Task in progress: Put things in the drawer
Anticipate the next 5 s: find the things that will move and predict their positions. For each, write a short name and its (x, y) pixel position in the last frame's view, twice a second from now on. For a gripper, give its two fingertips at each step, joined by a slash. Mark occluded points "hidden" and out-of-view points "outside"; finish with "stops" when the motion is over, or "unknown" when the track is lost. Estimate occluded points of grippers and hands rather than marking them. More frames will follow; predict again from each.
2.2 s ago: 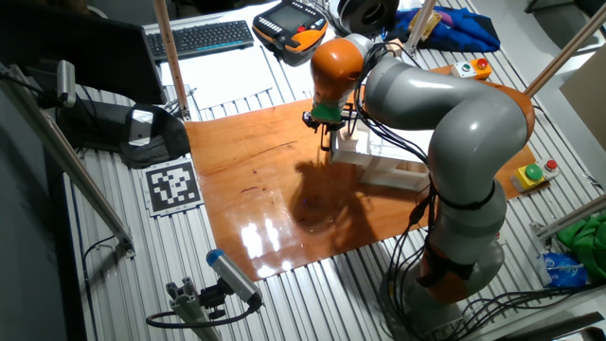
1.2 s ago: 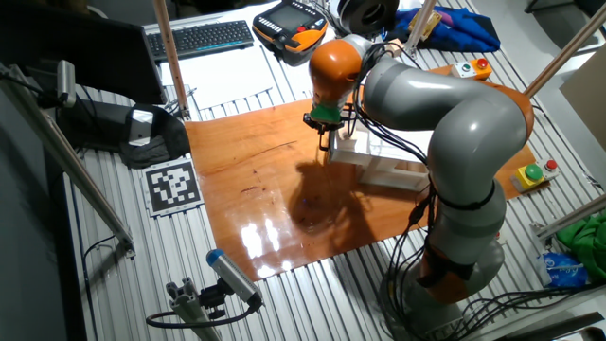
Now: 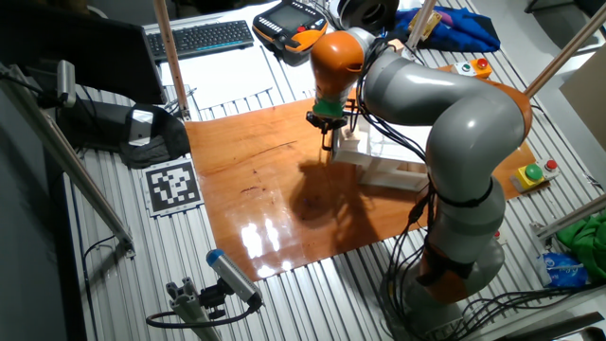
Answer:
white drawer with black handle: (367, 141) (369, 142) (371, 142) (373, 142) (375, 143) (378, 143) (381, 144) (384, 144) (387, 144) stops
gripper: (323, 130)/(324, 130) (325, 131)/(327, 131) (327, 132)/(328, 132) (328, 132)/(330, 132) (330, 132)/(332, 133) (332, 133)/(334, 133) (335, 133)/(337, 133) (338, 133)/(340, 133) (342, 134)/(344, 134) stops

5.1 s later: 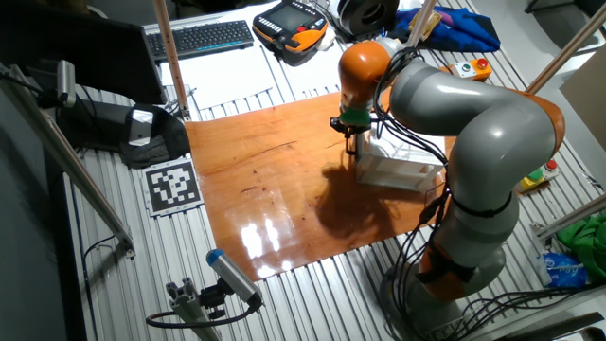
white drawer with black handle: (391, 145) (393, 145) (395, 146) (398, 146) (399, 146) (400, 147) (401, 147) stops
gripper: (345, 135)/(347, 135) (347, 134)/(349, 135) (349, 135)/(350, 135) (350, 135)/(352, 135) (352, 136)/(354, 136) (352, 137)/(353, 137) (353, 138)/(355, 138) (355, 139)/(357, 139) (356, 140)/(358, 141) (352, 139)/(361, 140) (346, 137)/(360, 138)

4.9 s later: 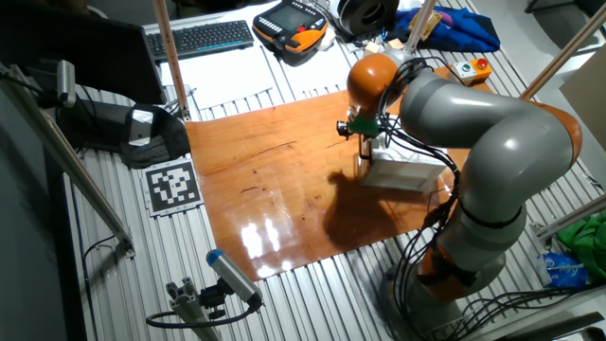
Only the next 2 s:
gripper: (347, 137)/(361, 138) (341, 130)/(352, 131) (337, 129)/(338, 129) stops

